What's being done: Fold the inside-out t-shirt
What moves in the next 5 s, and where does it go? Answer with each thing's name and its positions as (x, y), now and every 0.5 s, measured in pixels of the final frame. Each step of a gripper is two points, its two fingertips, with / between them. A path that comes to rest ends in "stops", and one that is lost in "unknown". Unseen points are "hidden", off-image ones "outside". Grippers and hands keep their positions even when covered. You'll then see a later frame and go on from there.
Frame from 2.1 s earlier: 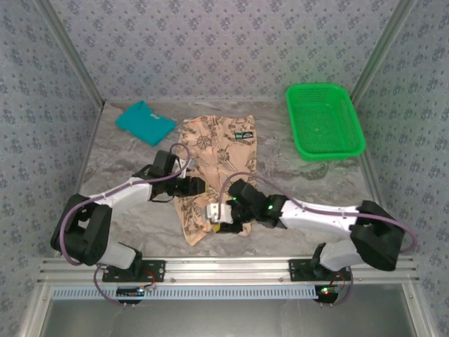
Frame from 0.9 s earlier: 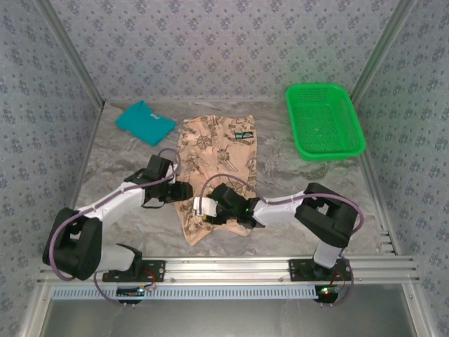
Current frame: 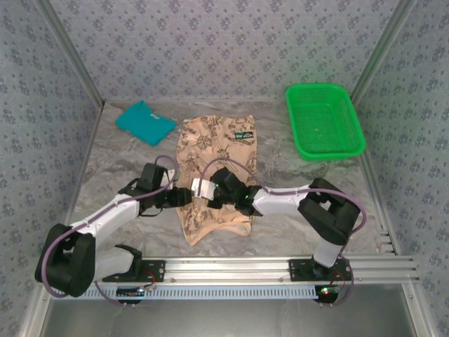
robot's left gripper: (182, 199)/(191, 198) (189, 190)/(199, 192) (191, 190)/(201, 194) (186, 192)/(198, 199) (190, 192)/(200, 197) (202, 188)/(203, 188) (206, 190)/(206, 190) (203, 189)/(203, 189) stops
robot's right gripper: (201, 191)/(201, 191) (201, 191)/(202, 189) (203, 192)/(204, 190) (200, 189)/(201, 187) (198, 191)/(199, 188) (209, 200)/(212, 191) (201, 220)/(200, 208) (204, 235)/(204, 232) (212, 228)/(212, 217) (196, 227)/(195, 216) (201, 241)/(199, 235)

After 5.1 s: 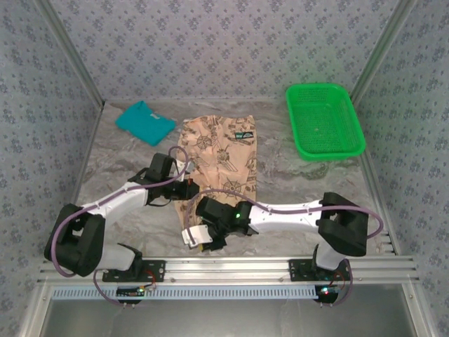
robot's left gripper: (200, 192)/(201, 192) (199, 193)/(199, 193) (198, 186)/(199, 186) (196, 187)/(196, 187) (197, 178)/(198, 178) (194, 169)/(194, 169) (200, 163)/(205, 162) (183, 149)/(194, 150) (244, 206)/(248, 223) (247, 223)/(247, 232) (269, 196)/(269, 196)
robot's right gripper: (201, 247)/(199, 241) (207, 228)/(205, 217) (215, 219)/(216, 206) (198, 216)/(198, 212) (192, 218)/(192, 217) (192, 214)/(192, 214) (195, 213)/(195, 210) (226, 202)/(238, 188) (287, 164)/(302, 175) (292, 168)/(305, 181) (289, 170)/(301, 181)

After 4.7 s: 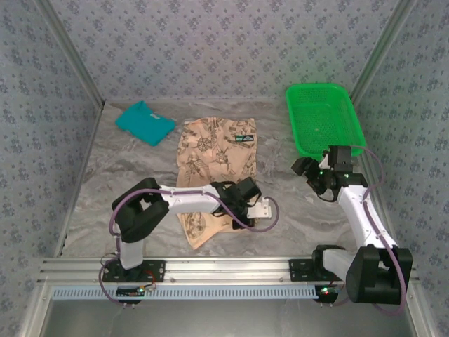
peach patterned t-shirt: (216, 178) (224, 167) (223, 164) (218, 156) (213, 148) (213, 145) (218, 143) (231, 142) (240, 129) (234, 88) (230, 82)
robot's left gripper: (252, 223)/(252, 223) (261, 167)/(261, 168) (255, 156)/(255, 156) (253, 142)/(253, 142) (234, 115)/(235, 115) (236, 106)/(236, 107) (227, 104)/(227, 104) (196, 92)/(196, 92) (188, 65)/(188, 65) (188, 40)/(189, 40) (185, 54)/(185, 54)
robot's right gripper: (294, 168)/(306, 180) (272, 184)/(287, 190) (245, 213)/(260, 208) (239, 207)/(243, 205) (253, 172)/(258, 169) (230, 166)/(241, 164) (237, 160)/(238, 160) (279, 116)/(280, 116) (291, 80)/(292, 80) (274, 31)/(275, 31) (273, 53)/(273, 52)

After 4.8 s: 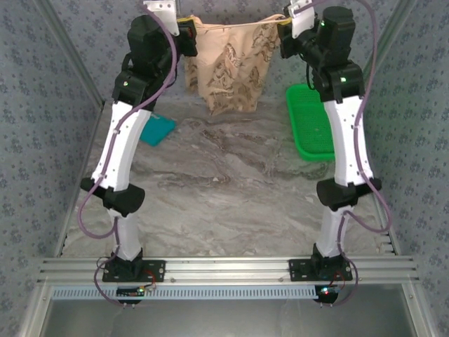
peach patterned t-shirt: (231, 64) (230, 109) (228, 153) (225, 170) (221, 181) (216, 188) (215, 190) (218, 187) stops
robot's left gripper: (188, 22)/(188, 22) (175, 145)/(182, 144) (154, 181)/(168, 177) (146, 173)/(159, 167) (149, 174)/(161, 168) (172, 176)/(184, 173) (192, 177)/(200, 177) (213, 160)/(220, 163) (228, 184)/(233, 190) (220, 177)/(220, 178) (218, 176)/(218, 177)
robot's right gripper: (282, 21)/(283, 20) (254, 158)/(254, 158) (245, 218)/(249, 199) (195, 212)/(198, 198) (180, 224)/(180, 224) (197, 223)/(200, 211) (230, 208)/(236, 202) (238, 190)/(238, 190) (240, 187)/(240, 187) (246, 191)/(250, 188) (224, 199)/(228, 191)

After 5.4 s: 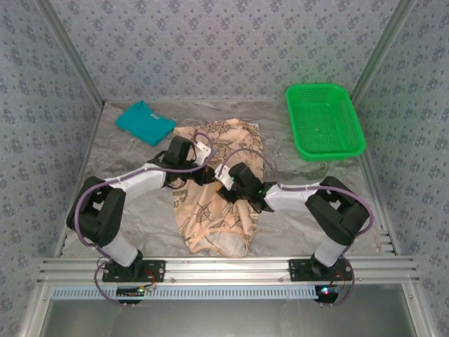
peach patterned t-shirt: (217, 186) (217, 184) (218, 191) (220, 197) stops
robot's left gripper: (219, 176)/(219, 176) (218, 179)/(218, 179) (211, 172)/(211, 172) (209, 183)/(214, 184) (220, 184)/(226, 185) (221, 206)/(221, 206) (221, 202)/(223, 203) (222, 199)/(226, 202) (220, 199)/(224, 202) (223, 192)/(225, 194) (223, 191)/(227, 197)
robot's right gripper: (219, 189)/(225, 182) (221, 186)/(229, 179) (223, 191)/(223, 190) (231, 202)/(231, 201) (232, 197)/(233, 195) (242, 185)/(243, 184) (246, 193)/(254, 188) (233, 199)/(239, 192) (234, 191)/(234, 191) (233, 191)/(233, 191) (244, 188)/(244, 187)

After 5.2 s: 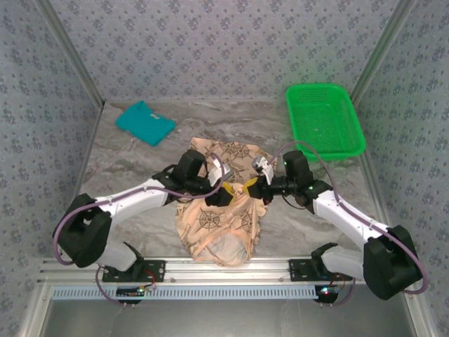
robot's left gripper: (231, 191)/(235, 198) (231, 191)/(231, 191) (221, 192)/(221, 192) (224, 189)/(224, 189) (223, 193)/(223, 193) (223, 191)/(223, 191) (223, 191)/(224, 191) (216, 192)/(216, 192) (218, 198)/(222, 202) (219, 202)/(227, 211) (224, 193)/(224, 193)
robot's right gripper: (243, 189)/(243, 188) (245, 190)/(245, 190) (247, 190)/(247, 189) (236, 212)/(240, 198) (227, 215)/(228, 201) (227, 217)/(227, 203) (229, 204)/(233, 192) (233, 198)/(233, 198) (236, 197)/(236, 197) stops

